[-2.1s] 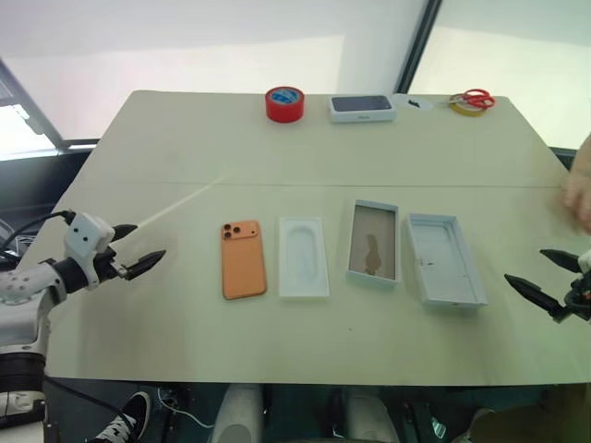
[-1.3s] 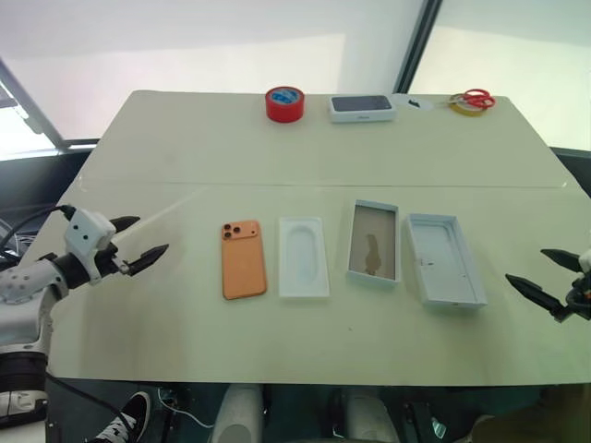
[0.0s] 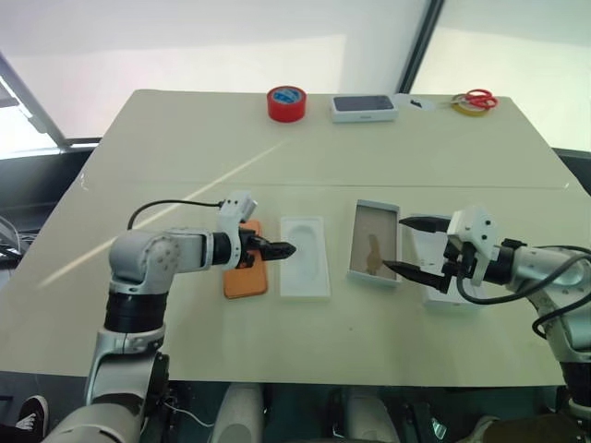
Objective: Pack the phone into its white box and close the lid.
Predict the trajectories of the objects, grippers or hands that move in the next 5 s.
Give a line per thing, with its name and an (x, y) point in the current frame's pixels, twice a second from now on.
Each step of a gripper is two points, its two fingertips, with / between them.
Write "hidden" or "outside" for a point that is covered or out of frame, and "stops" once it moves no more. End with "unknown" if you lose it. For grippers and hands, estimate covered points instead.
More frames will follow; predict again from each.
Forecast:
white insert tray: (303, 258) (303, 258) (305, 259) (304, 249) (300, 228) (308, 222) (321, 230) (337, 239) (341, 242) (337, 244) (332, 244)
white box base with brown interior: (374, 244) (374, 244) (374, 244) (374, 244) (365, 243) (344, 243) (336, 245) (336, 246) (336, 246) (334, 247) (330, 247)
left gripper: (294, 248)/(296, 249) (301, 247)/(304, 247) (297, 252)/(301, 251) (285, 249)/(289, 247) (281, 228)/(285, 225) (288, 223)/(291, 221) (302, 229)/(306, 228) (318, 235)/(322, 234) (328, 233)/(334, 231) (309, 216)/(324, 220) (259, 192)/(280, 208)
right gripper: (398, 221)/(381, 262) (402, 223)/(384, 262) (405, 222)/(386, 260) (393, 231)/(376, 269) (363, 255)/(352, 285) (334, 269)/(329, 279) (358, 257)/(351, 276) (397, 242)/(386, 273) (404, 240)/(390, 270) (387, 230)/(378, 251) (351, 214)/(350, 217)

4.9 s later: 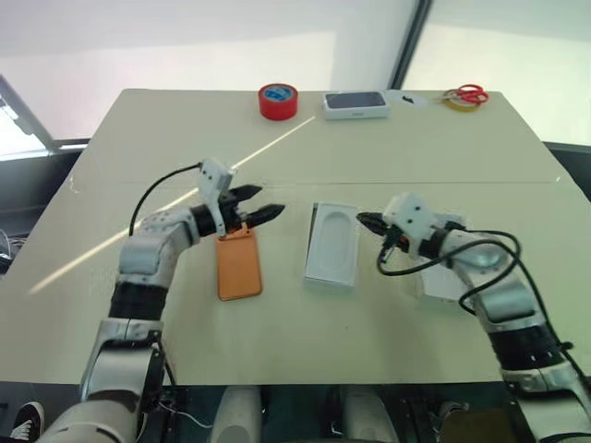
orange phone: (238, 261) (236, 262) (234, 262) (233, 262) (233, 262) (237, 259) (242, 256) (246, 253) (257, 225) (267, 217) (273, 216)
white insert tray: (332, 244) (330, 244) (327, 244) (325, 244) (325, 244) (326, 245) (327, 246) (328, 246) (326, 244) (321, 244) (310, 245)
white box base with brown interior: (331, 247) (329, 247) (327, 247) (325, 247) (325, 247) (326, 248) (327, 249) (328, 250) (326, 248) (321, 247) (310, 248)
left gripper: (263, 187)/(285, 206) (244, 208)/(260, 219) (224, 229)/(235, 232) (212, 246)/(219, 243) (223, 256)/(235, 250) (232, 257)/(242, 252) (241, 258)/(249, 254) (248, 259)/(255, 256) (261, 233)/(267, 229) (272, 224)/(277, 220) (277, 222)/(283, 218)
right gripper: (356, 214)/(356, 217) (328, 215)/(328, 218) (300, 216)/(299, 219) (262, 231)/(261, 234) (262, 245)/(262, 248) (264, 245)/(264, 248) (265, 245)/(265, 248) (267, 242)/(267, 246) (302, 266)/(300, 286) (311, 275)/(310, 298) (302, 278)/(301, 292)

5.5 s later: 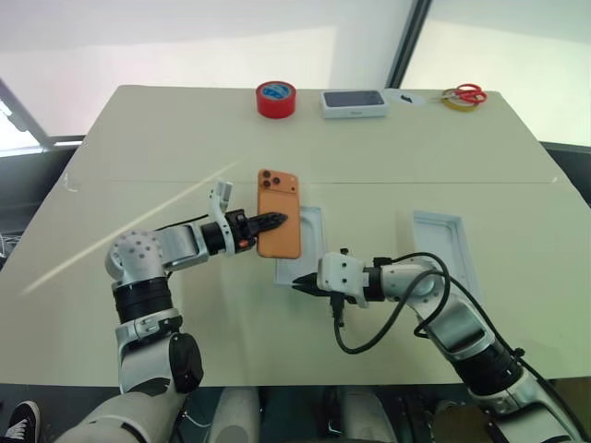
orange phone: (279, 214) (285, 231) (297, 242) (302, 243) (299, 246) (299, 246) (326, 251) (353, 256) (375, 259) stops
white insert tray: (300, 246) (303, 246) (302, 246) (300, 246) (300, 246) (300, 246) (327, 251) (354, 256) (375, 260) stops
white box base with brown interior: (300, 248) (303, 249) (302, 249) (300, 249) (300, 249) (300, 249) (327, 254) (354, 258) (375, 262) stops
white box lid with phone picture: (445, 258) (445, 258) (445, 258) (442, 258) (442, 258) (442, 258) (452, 261) (461, 265) (477, 269) stops
left gripper: (283, 221)/(288, 217) (288, 236)/(294, 233) (298, 247)/(306, 242) (304, 242)/(318, 233) (286, 244)/(293, 242) (251, 240)/(254, 241) (274, 243)/(277, 244) (297, 246)/(299, 247) (310, 245)/(313, 246) (283, 229)/(288, 259) (274, 231)/(277, 278)
right gripper: (293, 281)/(292, 286) (327, 250)/(322, 286) (347, 231)/(337, 262) (344, 232)/(332, 264) (340, 231)/(330, 263) (346, 241)/(345, 245) (372, 251)/(371, 254) (398, 261)/(397, 264) (426, 269)/(425, 272) (445, 262)/(429, 274) (437, 269)/(420, 272)

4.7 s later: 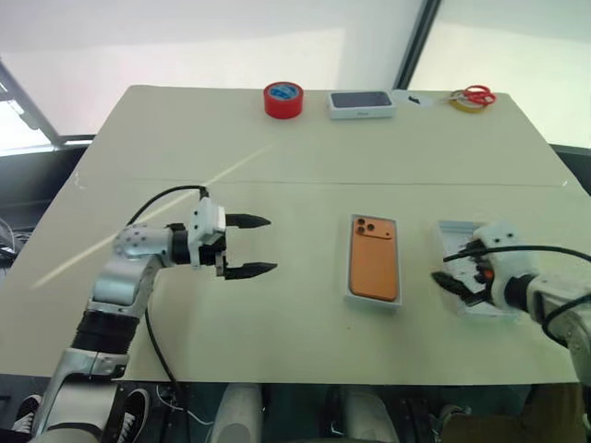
orange phone: (375, 259) (373, 259) (370, 258) (366, 257) (363, 256) (363, 256) (363, 256) (363, 256) hidden hidden hidden
white insert tray: (375, 260) (373, 260) (370, 259) (366, 257) (363, 257) (363, 257) (363, 257) (363, 257) hidden hidden hidden
white box lid with phone picture: (477, 269) (477, 269) (475, 268) (466, 258) (416, 216) (332, 195) (310, 238) (338, 244) (365, 254) (372, 256) (378, 257)
left gripper: (272, 222)/(278, 265) (273, 236)/(275, 285) (274, 243)/(276, 294) (275, 239)/(279, 290) (279, 234)/(283, 267) (285, 231)/(287, 237) (293, 239)/(295, 242) (321, 250)/(323, 253) (336, 247)/(338, 250) (334, 245)/(336, 248) (347, 247)/(350, 249)
right gripper: (452, 258)/(431, 274) (428, 268)/(416, 270) (422, 272)/(414, 273) (424, 263)/(418, 262) (389, 221)/(386, 216) (320, 198)/(318, 194) (310, 238)/(307, 230) (372, 236)/(361, 228) (427, 226)/(414, 228) (408, 239)/(406, 241) (409, 247)/(407, 249)

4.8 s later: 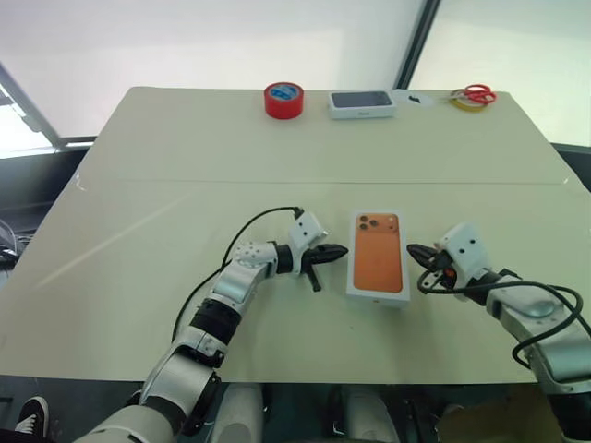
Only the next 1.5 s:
left gripper: (346, 248)/(349, 250) (349, 245)/(351, 247) (356, 244)/(358, 246) (381, 231)/(384, 234)

